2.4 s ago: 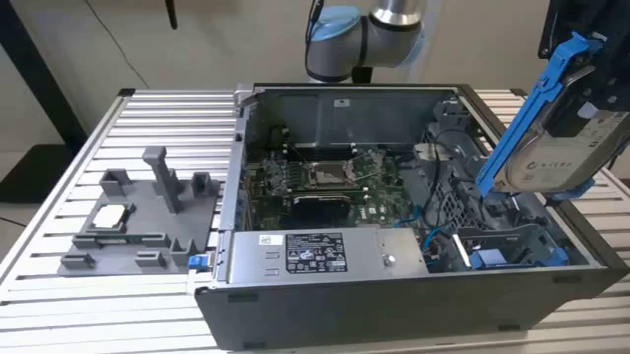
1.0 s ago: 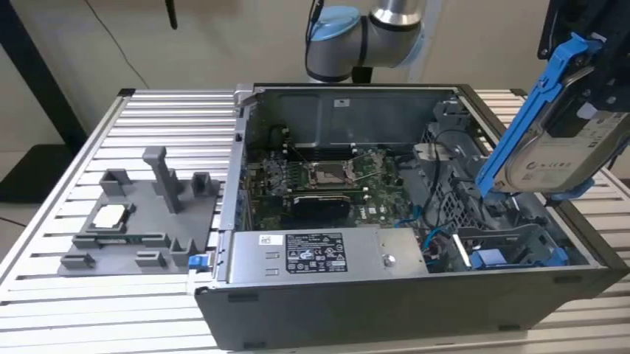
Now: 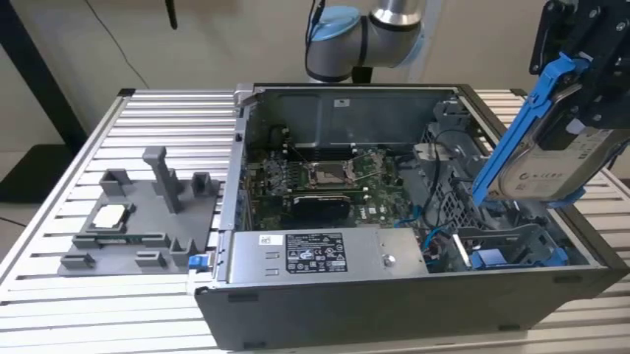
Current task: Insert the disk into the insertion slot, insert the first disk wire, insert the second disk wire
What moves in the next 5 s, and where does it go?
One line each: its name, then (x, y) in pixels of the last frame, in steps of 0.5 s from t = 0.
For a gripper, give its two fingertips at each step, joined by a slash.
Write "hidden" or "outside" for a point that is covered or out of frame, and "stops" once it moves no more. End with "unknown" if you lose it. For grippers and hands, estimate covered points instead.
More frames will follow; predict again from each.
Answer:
hard disk in blue caddy: (569, 140) (566, 144) (564, 149) (564, 154) (560, 162) (555, 170) (550, 180) (546, 187) (543, 191) (541, 196) (538, 201)
gripper: (534, 131)/(549, 147) (531, 136)/(546, 152) (530, 140)/(545, 156) (531, 146)/(546, 162) (529, 154)/(543, 171) (525, 161)/(539, 178) (521, 170)/(534, 187) (519, 177)/(532, 194) (517, 181)/(530, 198) (515, 185)/(527, 202) (512, 190)/(523, 206)

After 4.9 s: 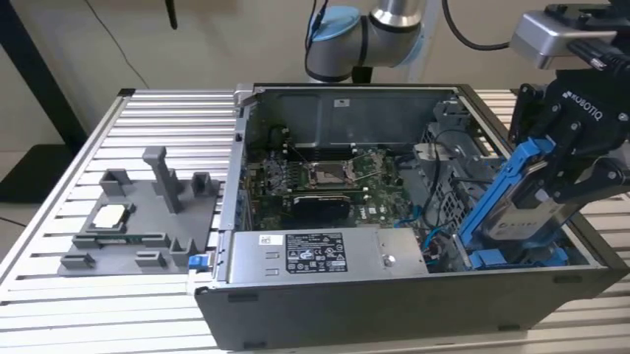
hard disk in blue caddy: (538, 200) (535, 205) (533, 209) (531, 211) (510, 235) (497, 250) stops
gripper: (512, 189)/(524, 206) (508, 194)/(520, 211) (505, 200)/(516, 216) (504, 199)/(515, 216) (508, 187)/(523, 209) (504, 180)/(518, 202) (505, 178)/(519, 199) (501, 177)/(515, 199) stops

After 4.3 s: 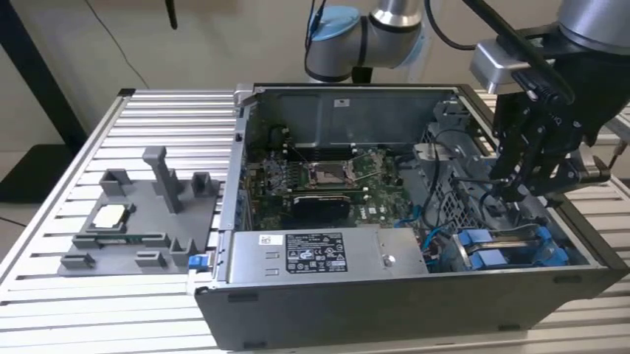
gripper: (499, 177)/(512, 198) (499, 179)/(511, 200) (498, 180)/(511, 201) (500, 177)/(512, 198) (496, 178)/(508, 198) (497, 183)/(504, 193) (496, 184)/(502, 194) (498, 187)/(501, 193) stops

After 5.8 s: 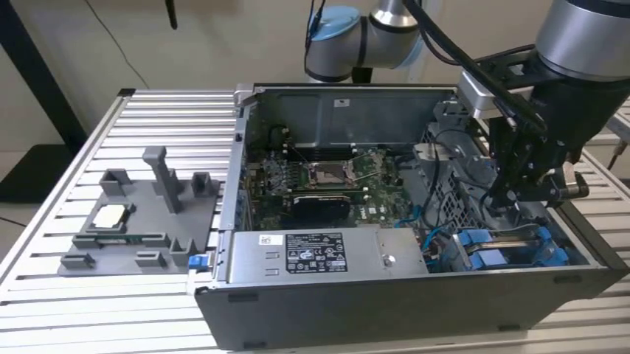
black disk cable: (475, 185) (477, 186) (478, 188) (480, 187) (482, 187) (484, 187) (485, 186) (486, 185) (487, 184) stops
gripper: (500, 198)/(504, 204) (501, 203)/(505, 210) (503, 207)/(507, 213) (510, 212)/(514, 218) (512, 213)/(516, 219) (515, 212)/(519, 218) stops

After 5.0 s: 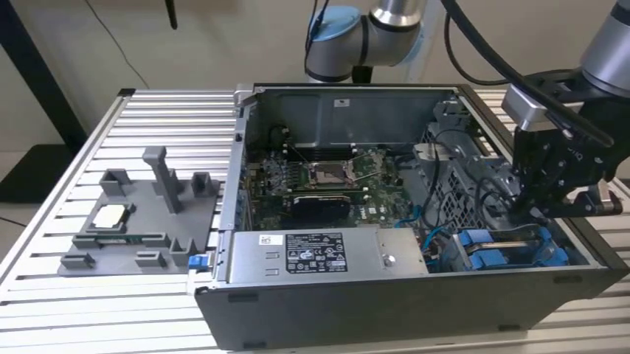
gripper: (519, 214)/(524, 220) (521, 216)/(526, 222) (522, 219)/(527, 225) (524, 222)/(528, 228) (523, 223)/(527, 229) (522, 224)/(526, 230) (521, 224)/(525, 230) (519, 225)/(524, 231) (519, 226)/(524, 233) (516, 222)/(527, 237) (524, 212)/(535, 228)

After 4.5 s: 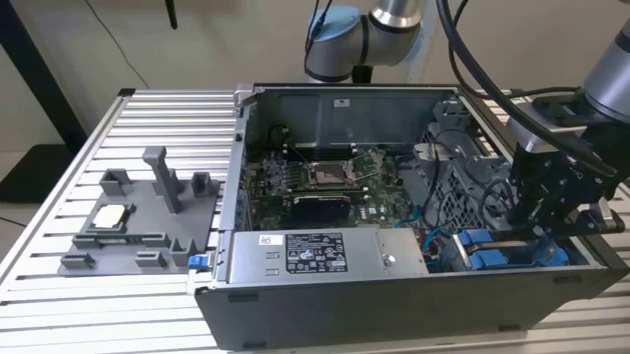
gripper: (516, 222)/(527, 237) (524, 212)/(535, 228) (533, 200)/(545, 215) (543, 186)/(557, 202) (551, 176)/(565, 192) (551, 175)/(565, 191) (552, 175)/(566, 191) (556, 175)/(571, 191) (562, 175)/(577, 191) (567, 175)/(582, 191) (570, 175)/(585, 191)

